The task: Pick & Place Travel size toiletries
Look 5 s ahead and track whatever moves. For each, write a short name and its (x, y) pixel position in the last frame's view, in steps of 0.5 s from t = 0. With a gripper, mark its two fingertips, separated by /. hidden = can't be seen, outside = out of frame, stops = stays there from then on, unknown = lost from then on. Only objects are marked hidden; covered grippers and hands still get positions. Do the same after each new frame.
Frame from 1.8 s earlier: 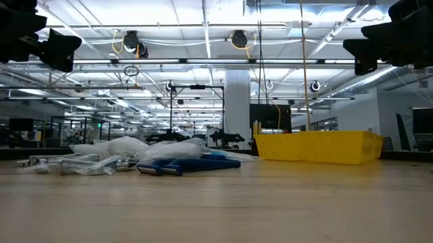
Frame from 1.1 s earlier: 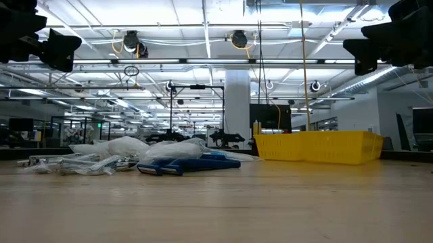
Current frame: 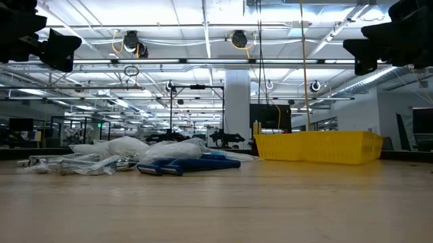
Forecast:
robot's left gripper: (81, 39)/(45, 21) (81, 40)/(45, 21) (81, 40)/(45, 21) (81, 40)/(45, 21) (81, 40)/(45, 21) (81, 40)/(45, 21) (81, 40)/(45, 21) (81, 40)/(45, 21) (81, 39)/(45, 21) (88, 31)/(59, 9) (121, 52)/(115, 36)

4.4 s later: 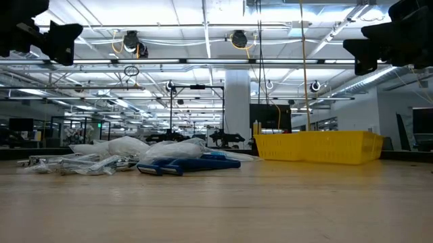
wrapped blue toothbrush: hidden hidden hidden hidden hidden hidden (165, 121) (196, 79) (213, 61) (230, 44) (255, 34)
white plastic packet: (114, 148) (114, 148) (114, 148) (114, 148) (111, 148) (98, 147) (84, 148) stops
robot's left gripper: (83, 25)/(49, 2) (111, 49)/(101, 32) (149, 98)/(157, 93) (166, 144)/(180, 142) (153, 157)/(168, 158) (162, 158)/(166, 158) (191, 128)/(191, 128) (216, 63)/(217, 62) (228, 13)/(228, 13) (229, 3)/(229, 2) (277, 13)/(277, 12)
robot's right gripper: (363, 49)/(345, 59) (363, 49)/(345, 59) (363, 49)/(345, 59) (363, 49)/(345, 59) (362, 49)/(345, 59) (362, 48)/(345, 59) (362, 49)/(345, 59) (362, 49)/(345, 59) (362, 49)/(345, 59) (354, 41)/(340, 55) (346, 44)/(336, 58)

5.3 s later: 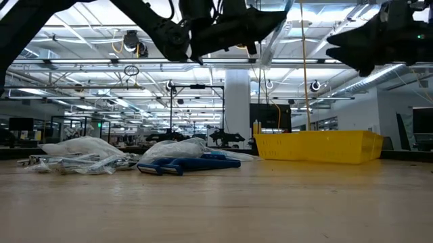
wrapped blue toothbrush: (277, 34) (277, 35) (279, 34) (280, 36) (284, 44) (300, 79) (338, 104) (342, 124) (334, 132) hidden hidden
robot's left gripper: (286, 15)/(286, 15) (285, 17)/(285, 17) (288, 18)/(289, 17) (290, 20)/(290, 19) (292, 25)/(293, 21) (257, 29)/(265, 24) (234, 67)/(243, 65) stops
robot's right gripper: (327, 55)/(325, 64) (295, 61)/(298, 67) (285, 35)/(285, 46) (270, 36)/(270, 45) (270, 51)/(270, 51) (300, 89)/(300, 89) (353, 115)/(354, 114) (343, 117)/(350, 117) (329, 102)/(343, 103) (305, 112)/(313, 115) (323, 128)/(330, 127)

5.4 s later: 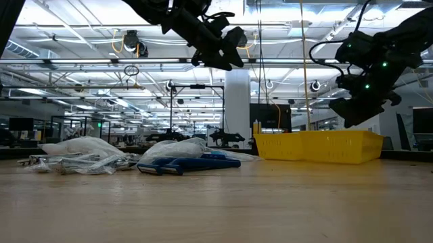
wrapped light blue toothbrush: (229, 156) (229, 156) (229, 156) (229, 156) (229, 156) (224, 115) (239, 61) (247, 36) (252, 41) (252, 43) (256, 59)
robot's left gripper: (233, 69)/(243, 66) (219, 100)/(224, 100) (223, 137)/(224, 139) (203, 148)/(205, 150) (197, 158)/(198, 160) (214, 130)/(214, 131) (232, 67)/(232, 67) (250, 52)/(250, 52) (253, 56)/(253, 55) (254, 59)/(254, 58) (249, 65)/(253, 62)
robot's right gripper: (348, 125)/(354, 123) (316, 101)/(320, 104) (298, 63)/(296, 70) (295, 62)/(291, 70) (294, 60)/(290, 67) (294, 60)/(290, 68) (293, 72)/(292, 78) (276, 35)/(274, 44) (252, 25)/(250, 36) (250, 34)/(250, 36) (252, 56)/(252, 57)

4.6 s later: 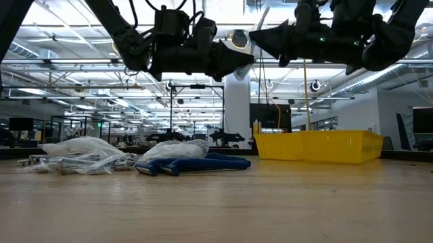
wrapped light blue toothbrush: (252, 43) (256, 61) (309, 75) (338, 97) (340, 117) (332, 132) (332, 136) hidden hidden hidden hidden
robot's left gripper: (255, 61)/(255, 60) (247, 59)/(252, 55) (235, 62)/(245, 58) (232, 69)/(241, 66) (232, 70)/(241, 66) (232, 70)/(241, 67) (232, 71)/(242, 66) (232, 73)/(241, 69) (225, 93)/(233, 90) (187, 134)/(194, 132) (164, 161)/(177, 161)
robot's right gripper: (250, 36)/(250, 38) (254, 59)/(254, 60) (303, 74)/(305, 74) (343, 101)/(345, 101) (342, 116)/(348, 117) (330, 104)/(343, 105) (324, 124)/(332, 125) (333, 130)/(340, 130) (321, 109)/(326, 110) (308, 88)/(312, 90) (306, 86)/(310, 89)

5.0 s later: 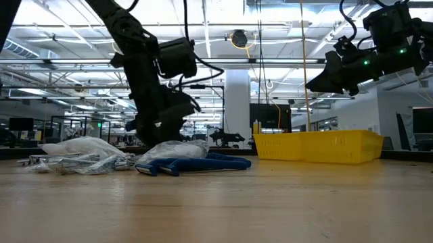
wrapped red toothbrush: hidden hidden (194, 121) (243, 69) (266, 58) (269, 58) (269, 58) (271, 58) (281, 76) (325, 95) (339, 117)
robot's left gripper: (164, 161)/(177, 161) (148, 166)/(158, 167) (191, 132)/(191, 132) (253, 67)/(253, 67) (271, 54)/(271, 54) (271, 58)/(271, 57) (271, 58)/(272, 58) (274, 58)/(275, 57) (266, 44)/(274, 37) (243, 72)/(254, 70) (240, 75)/(250, 72)
robot's right gripper: (306, 86)/(310, 89) (307, 88)/(310, 91) (307, 89)/(310, 91) (308, 90)/(311, 93) (293, 45)/(294, 53) (280, 34)/(278, 49) (267, 40)/(266, 49) (267, 45)/(267, 45) (277, 63)/(277, 63) (326, 87)/(327, 87) (339, 109)/(340, 109)

